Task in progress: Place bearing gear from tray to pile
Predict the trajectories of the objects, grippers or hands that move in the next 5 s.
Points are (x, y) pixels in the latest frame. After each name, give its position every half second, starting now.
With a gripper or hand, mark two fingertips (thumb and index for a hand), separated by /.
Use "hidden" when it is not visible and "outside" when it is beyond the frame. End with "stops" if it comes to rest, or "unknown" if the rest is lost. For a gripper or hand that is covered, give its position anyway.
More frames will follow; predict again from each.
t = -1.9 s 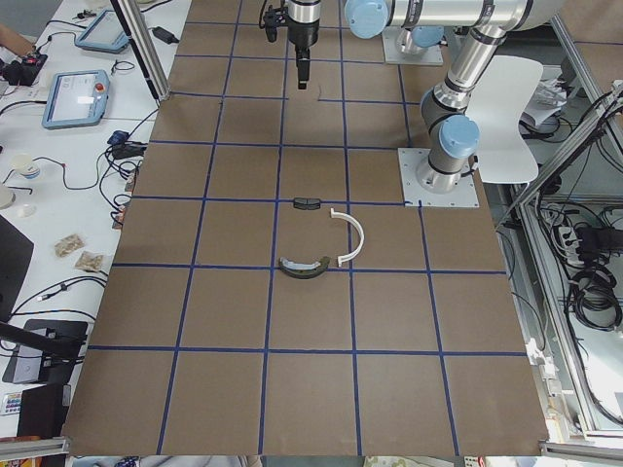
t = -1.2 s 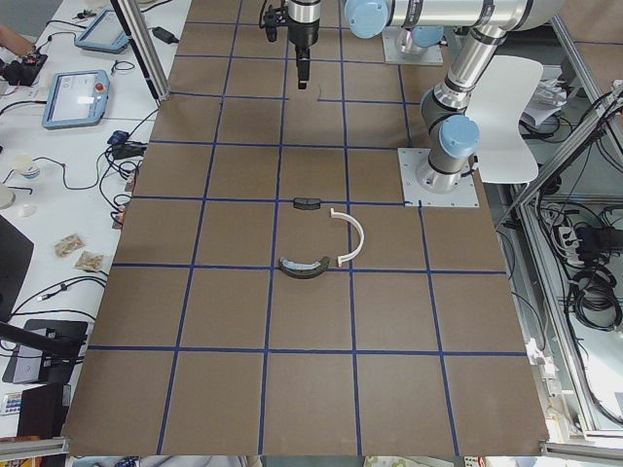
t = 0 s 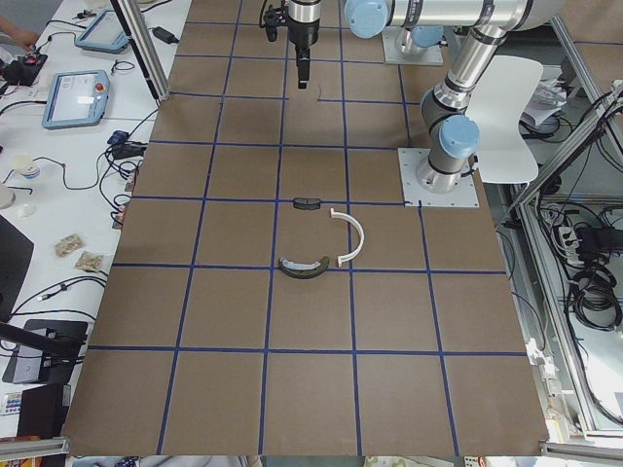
human hand: (29, 51)/(36, 48) (16, 48)/(30, 44) (11, 49)/(21, 45) (6, 50)/(12, 47) (10, 48)/(18, 45) (17, 45)/(30, 41) (22, 44)/(36, 38) stops

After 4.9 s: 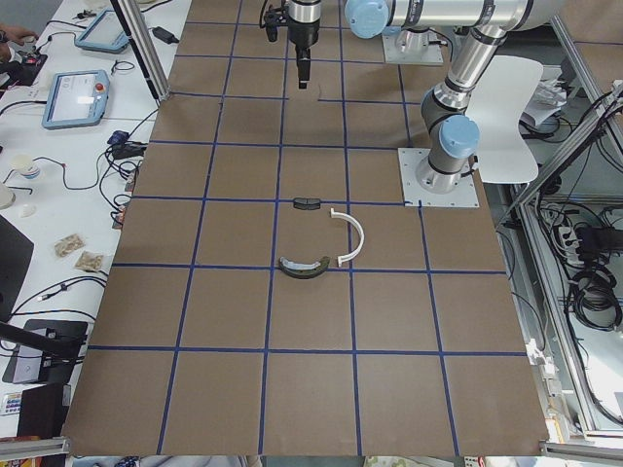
robot's left gripper: (302, 89)/(300, 69) (302, 89)/(300, 69) (302, 89)/(300, 69) (302, 89)/(300, 69) (302, 89)/(300, 69) (303, 89)/(301, 69) (304, 93)/(302, 72) (305, 100)/(302, 79) (302, 100)/(300, 80) (298, 104)/(296, 84) (275, 107)/(274, 87)
robot's right gripper: outside outside outside outside outside outside (273, 30)/(271, 27) (273, 70)/(272, 67) (276, 90)/(277, 84) (270, 65)/(267, 50) (275, 1)/outside

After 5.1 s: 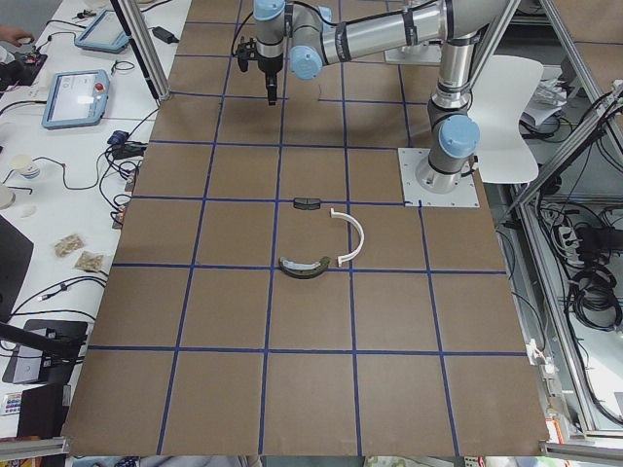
small black bearing gear: hidden hidden (274, 97) hidden hidden hidden (272, 102) (270, 119) (267, 137) (279, 164) (296, 194)
robot's left gripper: (273, 106)/(272, 86) (267, 96)/(266, 78) (267, 97)/(265, 81) (271, 102)/(270, 86) (273, 104)/(273, 91) (275, 105)/(274, 97) (273, 101)/(274, 96) (268, 106)/(269, 101) (271, 139)/(272, 133) (289, 187)/(291, 180) (311, 225)/(313, 217)

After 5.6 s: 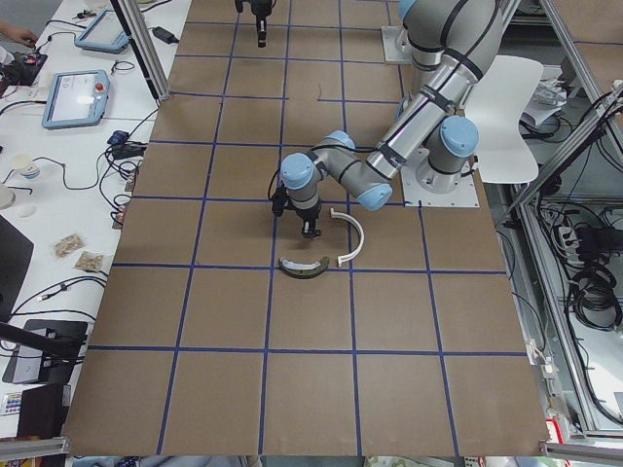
small black bearing gear: (262, 45) (269, 68) (276, 91) hidden hidden hidden (279, 98) hidden hidden hidden (277, 99)
human hand: (28, 47)/(37, 43) (28, 47)/(37, 44) (28, 48)/(37, 45) (29, 48)/(37, 45) (28, 51)/(35, 48) (24, 57)/(31, 54) stops
robot's left gripper: (313, 234)/(315, 220) (288, 224)/(294, 200) (270, 187)/(278, 166) (270, 150)/(275, 130) (271, 116)/(273, 97) (272, 99)/(272, 82) (277, 99)/(277, 84) (279, 102)/(280, 87) (281, 105)/(281, 93) stops
robot's right gripper: (262, 49)/(262, 46) (272, 88)/(271, 84) (278, 97)/(278, 91) (270, 74)/(269, 60) (269, 19)/(270, 6) outside stops

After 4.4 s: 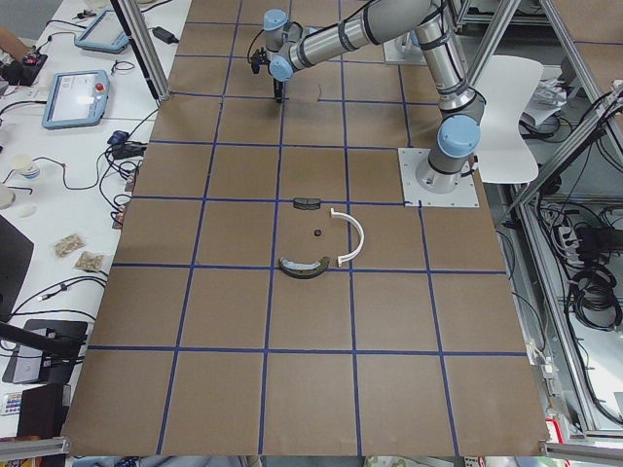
small black bearing gear: hidden hidden (277, 107) (277, 130) (277, 152) (286, 174) (300, 193) (314, 213) (319, 224) stops
robot's left gripper: (280, 103)/(280, 97) (279, 102)/(279, 97) (278, 103)/(278, 99) (270, 114)/(270, 111) (273, 150)/(274, 145) (290, 183)/(291, 178) (311, 211)/(311, 206) (320, 223)/(321, 217) (321, 224)/(322, 218) (318, 226)/(318, 221) (316, 230)/(317, 217)

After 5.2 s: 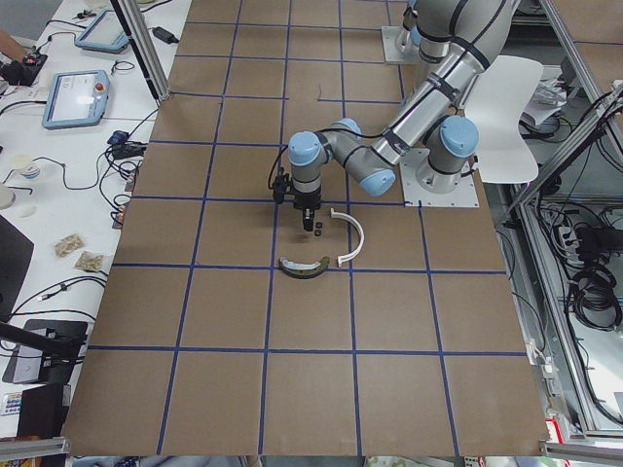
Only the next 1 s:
robot's left gripper: (309, 229)/(310, 210) (284, 181)/(286, 163) (279, 105)/(279, 88)

